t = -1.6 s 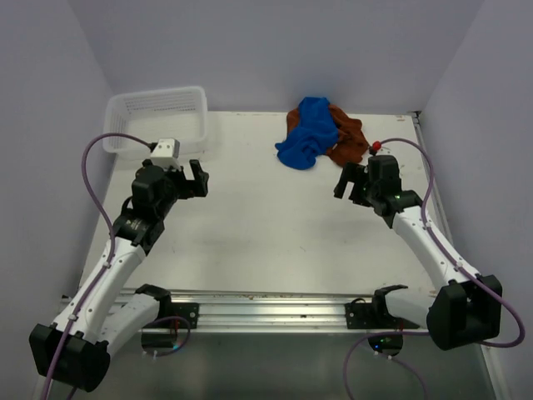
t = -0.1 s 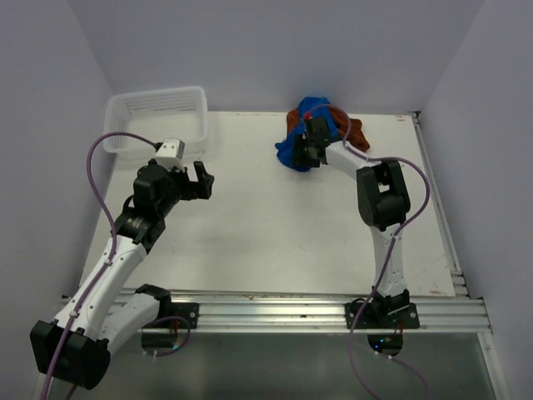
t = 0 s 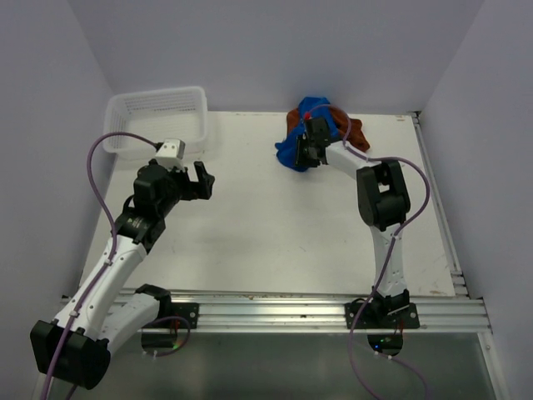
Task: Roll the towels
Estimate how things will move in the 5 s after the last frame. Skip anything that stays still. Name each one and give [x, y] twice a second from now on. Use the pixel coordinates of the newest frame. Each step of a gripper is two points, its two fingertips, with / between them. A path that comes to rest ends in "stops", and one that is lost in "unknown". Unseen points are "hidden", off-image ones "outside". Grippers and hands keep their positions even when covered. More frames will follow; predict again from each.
blue towel: [309, 136] [297, 169] [284, 202] [277, 226] [282, 228] [283, 228] [284, 228] [285, 228] [283, 227] [273, 224] [253, 219]
robot's left gripper: [184, 174]/[213, 177] [185, 175]/[214, 177] [182, 171]/[211, 174] [187, 172]/[215, 176] [206, 205]/[230, 203] [207, 220]/[223, 216] [217, 210]/[227, 208] [218, 210]/[225, 209] [222, 209]/[222, 209] [198, 187]/[198, 187] [166, 185]/[166, 185]
robot's right gripper: [295, 165]/[301, 165] [298, 121]/[298, 121] [344, 124]/[344, 124] [331, 222]/[331, 222] [352, 231]/[352, 231] [355, 228]/[355, 228] [355, 231]/[355, 231] [357, 233]/[357, 233] [356, 233]/[356, 233] [342, 205]/[342, 205] [333, 205]/[344, 208]

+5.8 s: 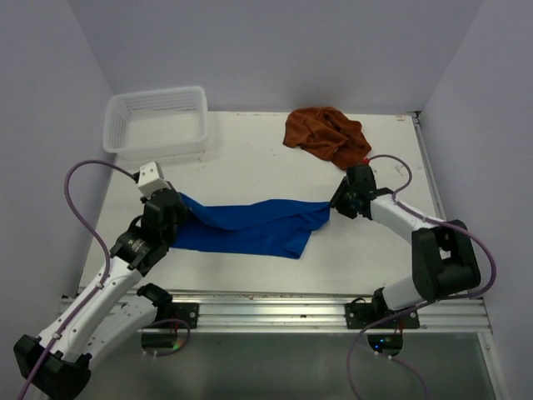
blue towel: [247, 226] [247, 226] [247, 226] [247, 225] [254, 215] [273, 192] [279, 196] [272, 227] [274, 240] [275, 225] [276, 209]
robot's left gripper: [177, 193]/[177, 193] [178, 194]/[178, 194] [179, 192]/[179, 192] [179, 191]/[179, 191] [184, 178]/[184, 178] [181, 146]/[181, 146] [171, 152]/[171, 152] [150, 188]/[150, 188] [169, 197]/[169, 197] [184, 174]/[184, 174] [193, 154]/[193, 154]
robot's right gripper: [330, 205]/[339, 210] [326, 202]/[334, 207] [326, 198]/[334, 204] [326, 201]/[326, 201] [335, 166]/[335, 166] [372, 145]/[372, 145] [379, 158]/[379, 158] [385, 190]/[385, 190] [369, 200]/[369, 200] [366, 175]/[366, 175] [366, 164]/[366, 164]

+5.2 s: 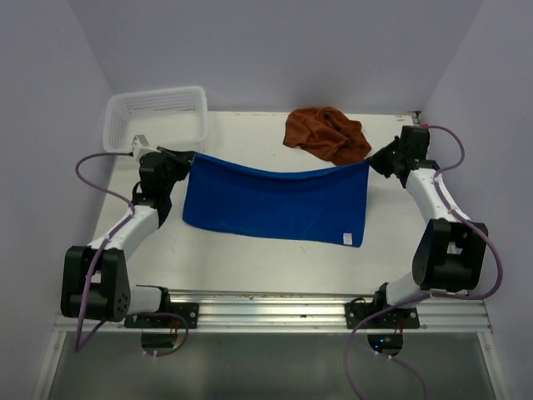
blue towel: [277, 202] [277, 202] [277, 202] [270, 194] [269, 189] [266, 195] [266, 198] [266, 199] [266, 201] stops
robot's left gripper: [193, 152]/[193, 152] [176, 169]/[176, 169] [189, 174]/[189, 174] [177, 156]/[177, 156] [183, 154]/[183, 154] [178, 162]/[178, 162] [178, 177]/[178, 177] [178, 188]/[178, 188] [177, 194]/[177, 194] [178, 204]/[178, 204] [176, 195]/[176, 195]
robot's right gripper: [368, 160]/[368, 160] [372, 160]/[372, 160] [369, 160]/[369, 160] [360, 151]/[360, 151] [357, 148]/[357, 148] [355, 170]/[355, 170] [354, 196]/[354, 196] [355, 205]/[355, 205] [354, 210]/[354, 210] [354, 217]/[354, 217] [356, 207]/[356, 207]

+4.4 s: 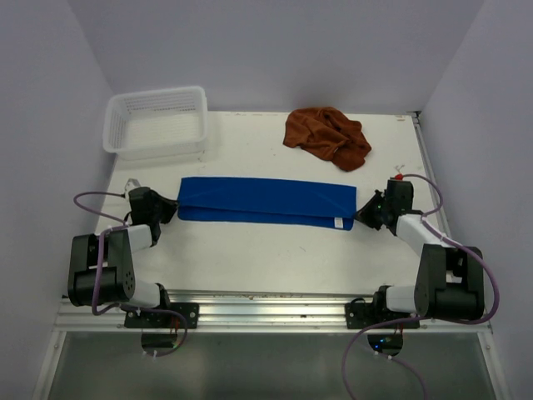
blue towel: [266, 202] [266, 203] [266, 204] [267, 204] [267, 205] [267, 205] [267, 205] [267, 205] [275, 207] [287, 210] [297, 212]
robot's left gripper: [177, 202]/[177, 202] [178, 204]/[178, 204] [174, 187]/[174, 187] [174, 196]/[174, 196] [175, 204]/[175, 204] [174, 214]/[178, 207] [164, 199]/[170, 191] [157, 179]/[165, 170] [155, 173]/[166, 164] [157, 172]/[171, 163] [169, 177]/[183, 169]
robot's right gripper: [354, 216]/[354, 216] [354, 215]/[354, 215] [360, 197]/[360, 197] [361, 206]/[361, 206] [358, 220]/[358, 220] [352, 222]/[361, 229] [352, 220]/[361, 228] [347, 220]/[354, 225] [351, 221]/[351, 222] [374, 229]/[374, 229] [380, 225]/[380, 225]

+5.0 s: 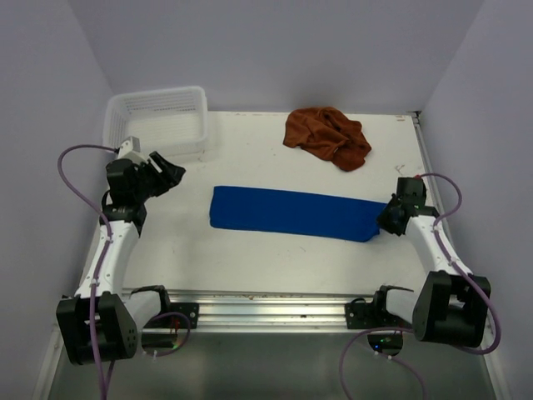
blue towel: [297, 212] [284, 211] [275, 208] [268, 207] [264, 208] [260, 207] [257, 207] stops
robot's left gripper: [169, 177]/[183, 169] [174, 181]/[189, 173] [176, 177]/[195, 171] stops
robot's right gripper: [379, 224]/[379, 225] [353, 192]/[353, 192] [312, 177]/[312, 177] [277, 175]/[277, 175] [260, 178]/[260, 178] [245, 181]/[245, 181] [237, 189]/[237, 189] [229, 185]/[229, 185] [226, 193]/[226, 193] [224, 201]/[224, 201] [210, 211]/[221, 208]

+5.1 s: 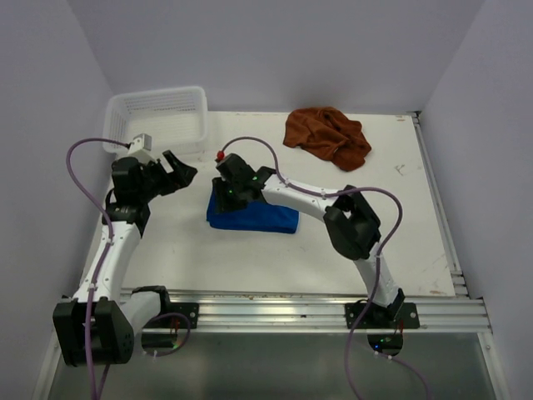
robot's left gripper: [176, 176]/[195, 170] [201, 185]/[216, 181] [208, 206]/[221, 203] [209, 213]/[220, 211] [210, 217]/[216, 216] [213, 218]/[214, 218] [209, 215]/[209, 215] [206, 219]/[206, 219] [198, 221]/[214, 217] [199, 192]/[217, 187] [225, 189]/[225, 189]
robot's right gripper: [217, 211]/[227, 210] [276, 189]/[281, 189] [295, 196]/[297, 196] [293, 193]/[293, 193] [293, 197]/[293, 197] [293, 197]/[293, 197] [292, 196]/[292, 196] [292, 196]/[292, 196] [289, 196]/[291, 196] [287, 185]/[294, 185] [286, 221]/[289, 221]

